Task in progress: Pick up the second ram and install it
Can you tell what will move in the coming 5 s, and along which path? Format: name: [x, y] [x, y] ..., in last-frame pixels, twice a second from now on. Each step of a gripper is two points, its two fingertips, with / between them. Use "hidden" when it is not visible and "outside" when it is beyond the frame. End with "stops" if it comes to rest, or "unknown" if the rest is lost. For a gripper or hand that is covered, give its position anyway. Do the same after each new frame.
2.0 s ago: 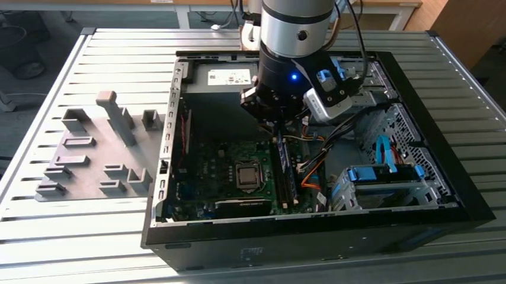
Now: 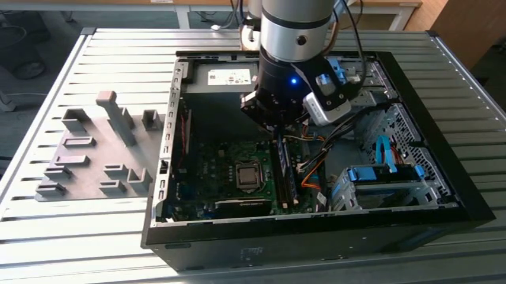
gripper: [278, 137]/[275, 137] [278, 138]/[276, 138] [278, 139]/[276, 139] [278, 139]/[276, 139] [278, 141]/[276, 141] [279, 143]/[277, 143] [278, 143]/[275, 143] [276, 144]/[274, 144] [277, 147]/[275, 147] stops

